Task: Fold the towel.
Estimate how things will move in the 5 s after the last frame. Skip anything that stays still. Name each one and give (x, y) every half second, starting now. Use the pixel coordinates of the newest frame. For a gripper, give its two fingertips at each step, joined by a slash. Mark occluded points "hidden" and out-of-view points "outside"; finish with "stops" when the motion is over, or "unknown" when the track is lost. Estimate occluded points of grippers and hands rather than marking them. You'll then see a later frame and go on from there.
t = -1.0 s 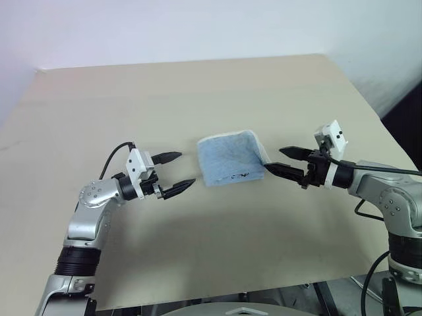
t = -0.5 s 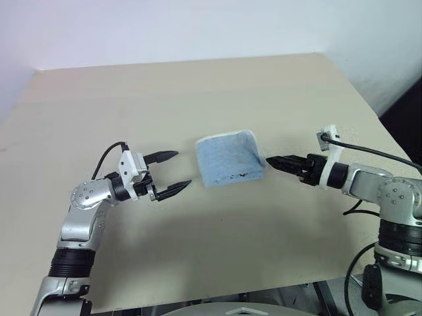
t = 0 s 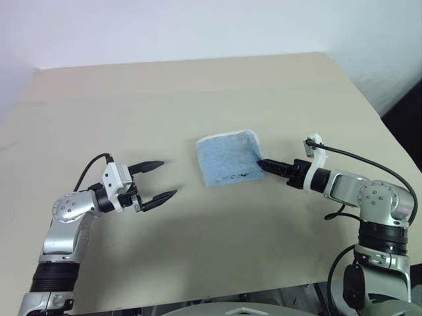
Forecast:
light blue towel: (231, 158) (227, 157) (223, 157) (231, 142) (300, 111) (331, 120) (339, 133) (340, 138) (341, 140) stops
left gripper: (164, 163)/(177, 190) (163, 164)/(176, 191) (163, 163)/(177, 190) (165, 164)/(179, 191) (166, 163)/(179, 190) (168, 165)/(180, 192) (169, 166)/(182, 193) stops
right gripper: (260, 165)/(256, 162) (243, 165)/(238, 160) (235, 163)/(232, 160) (244, 144)/(242, 142) (311, 112)/(309, 111) (337, 122)/(334, 121) (343, 134)/(340, 133) (348, 138)/(338, 135) (365, 124)/(351, 120) (347, 113)/(326, 116) (324, 116)/(300, 128)

